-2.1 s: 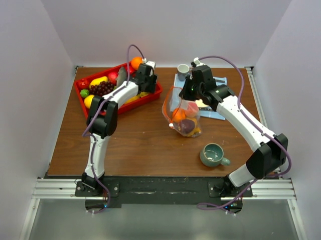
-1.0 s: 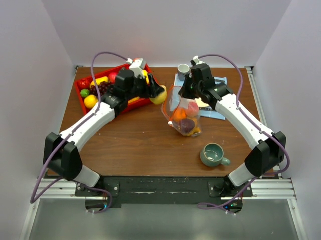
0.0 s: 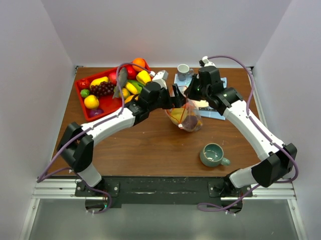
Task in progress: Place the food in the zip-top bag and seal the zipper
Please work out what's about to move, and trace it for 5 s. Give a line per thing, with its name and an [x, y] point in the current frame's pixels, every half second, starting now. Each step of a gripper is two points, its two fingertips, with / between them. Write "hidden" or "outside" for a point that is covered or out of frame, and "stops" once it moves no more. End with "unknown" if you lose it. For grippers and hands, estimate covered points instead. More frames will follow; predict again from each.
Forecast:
yellow banana: [132, 89] hidden [132, 89] [132, 89] [132, 89] [132, 89] hidden [136, 88] [141, 91] [149, 100] [162, 110]
robot's left gripper: [174, 101]/[187, 101] [136, 79]/[148, 76] [122, 77]/[134, 76] [123, 88]/[133, 87] [125, 89]/[134, 87] [127, 89]/[134, 87] [127, 90]/[133, 88] [130, 83]/[136, 81] [135, 84]/[141, 83] [141, 100]/[146, 101] [155, 110]/[159, 110]
robot's right gripper: [185, 92]/[185, 92] [185, 93]/[185, 93] [184, 94]/[184, 94] [184, 94]/[184, 94] [184, 94]/[184, 94] [184, 94]/[184, 94] [184, 94]/[184, 94] [184, 94]/[184, 94] [184, 94]/[184, 94] [184, 95]/[184, 95] [181, 98]/[181, 98]

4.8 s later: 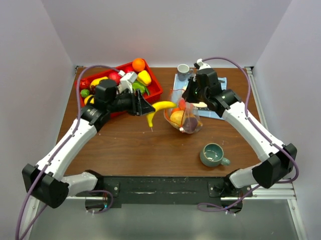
clear zip-top bag with orange zipper: [183, 113] [180, 116] stops
pale yellow apple: [178, 118] [174, 120] [172, 121] [175, 121] [176, 123] [176, 123] [175, 123] [175, 123] [174, 124] [173, 124] [175, 125]
yellow banana: [157, 109] [169, 111] [177, 112] [179, 112] [179, 114] [179, 114] stops
orange-yellow mango: hidden hidden hidden [129, 99] [129, 99] [129, 99] [129, 99] [136, 98] [162, 107] [179, 115] [187, 118]
robot's left gripper: [150, 108]/[154, 109] [162, 108]/[167, 106] [169, 102]/[180, 99] [154, 86]/[166, 84] [124, 87]/[136, 86] [125, 96]/[136, 96] [126, 97]/[135, 96] [129, 89]/[139, 87] [162, 102]/[170, 99] [175, 110]/[183, 106] [177, 109]/[190, 106]
robot's right gripper: [183, 95]/[183, 95] [178, 102]/[178, 102] [179, 103]/[179, 103] [188, 98]/[188, 98] [186, 99]/[186, 99] [184, 100]/[184, 100] [183, 100]/[183, 100] [181, 100]/[181, 100] [179, 100]/[179, 100] [184, 99]/[184, 99] [186, 99]/[186, 99]

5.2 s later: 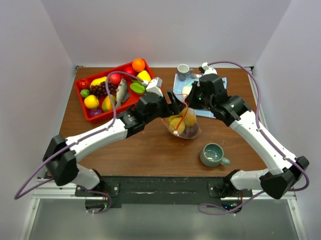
green starfruit: [138, 88] [138, 88] [138, 88] [138, 88] [138, 88] [139, 88] [139, 89] [138, 90] [140, 90] [161, 108] [168, 115]
robot's left gripper: [172, 108]/[185, 105] [128, 92]/[140, 87] [127, 88]/[137, 83] [131, 93]/[139, 87] [132, 94]/[140, 88] [132, 92]/[139, 85] [131, 89]/[138, 82] [133, 89]/[137, 84] [132, 85]/[138, 81] [159, 108]/[165, 108] [167, 117]/[173, 116]

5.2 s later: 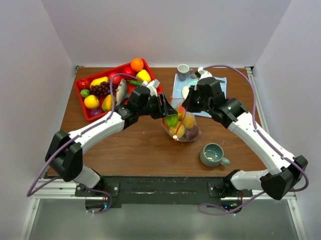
clear zip-top bag with orange zipper: [181, 121] [181, 123] [179, 122] [179, 122] [179, 122] [179, 119] [172, 117] [164, 114] [162, 114] stops
pale yellow apple: [177, 130] [178, 133] [177, 132] [176, 131] [176, 131] [175, 129] [170, 127] [165, 125] [162, 124] stops
orange-yellow mango: [188, 121] [189, 123] [187, 122] [187, 122] [187, 122] [187, 120] [180, 117] [172, 114] [169, 112] stops
green starfruit: [172, 118] [173, 123] [172, 123] [171, 121] [171, 120] [173, 117] [167, 114] [159, 111] [156, 109] stops
robot's left gripper: [170, 115]/[177, 113] [170, 112]/[178, 110] [161, 103]/[163, 104] [159, 107]/[164, 108] [164, 108]/[167, 109] [168, 103]/[168, 103] [158, 101]/[158, 101] [150, 99]/[150, 99] [146, 97]/[146, 97] stops
robot's right gripper: [183, 104]/[183, 104] [183, 105]/[183, 105] [183, 103]/[183, 103] [182, 104]/[182, 104] [182, 104]/[182, 104] [181, 103]/[181, 103] [180, 104]/[183, 104] [185, 122]/[190, 119] [181, 128]/[187, 125] [177, 131]/[182, 128] [174, 137]/[178, 134]

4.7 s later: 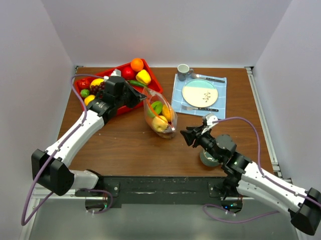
clear zip-top bag with orange zipper: [160, 113] [160, 113] [160, 113] [160, 113] [159, 116] [162, 124] [165, 133] [172, 145] [169, 144] [168, 143] [172, 140]
pale yellow apple: [160, 124] [160, 124] [159, 124] [159, 124] [161, 126] [163, 131] [165, 137] [169, 144] [170, 145] [168, 144] [175, 142]
orange-yellow mango: [168, 113] [168, 113] [168, 113] [167, 113] [167, 114] [169, 120] [170, 126] [175, 135] [170, 136] [169, 135] [174, 132]
green starfruit: [155, 109] [155, 109] [155, 109] [155, 109] [154, 113] [155, 118] [156, 125] [160, 135] [156, 138] [155, 135] [160, 136]
robot's left gripper: [145, 97]/[145, 97] [145, 97]/[145, 97] [145, 97]/[145, 97] [145, 97]/[145, 97] [142, 97]/[145, 96] [150, 84]/[154, 90] [169, 105]/[169, 111] [175, 117]/[173, 124] [178, 119]/[176, 126] [179, 125]/[178, 129] [180, 126]/[180, 126]
robot's right gripper: [180, 131]/[185, 128] [171, 137]/[176, 134] [170, 130]/[172, 129] [168, 128]/[171, 126] [172, 125]/[172, 125] [172, 128]/[172, 128] [172, 131]/[172, 131] [174, 130]/[174, 130] [173, 132]/[173, 132] [173, 132]/[173, 132] [176, 130]/[176, 130]

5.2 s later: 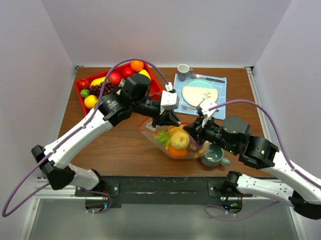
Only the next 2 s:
clear zip-top bag with orange zipper: [174, 139] [184, 130] [184, 125] [172, 129] [164, 128]
pale yellow apple: [180, 140] [192, 129] [194, 124] [181, 127] [171, 125]
yellow banana: [172, 140] [180, 131] [179, 125] [166, 128] [159, 125]
orange-yellow mango: [177, 131] [183, 123] [183, 119] [173, 122] [166, 120]
green starfruit: [162, 136] [169, 128] [168, 121] [160, 124] [154, 120]
robot's left gripper: [180, 123]/[180, 123] [163, 116]/[163, 116] [146, 107]/[146, 107] [149, 117]/[149, 117] [139, 99]/[155, 104]
robot's right gripper: [184, 126]/[184, 126] [204, 111]/[204, 111] [207, 108]/[207, 108] [182, 126]/[182, 126] [177, 113]/[195, 112]

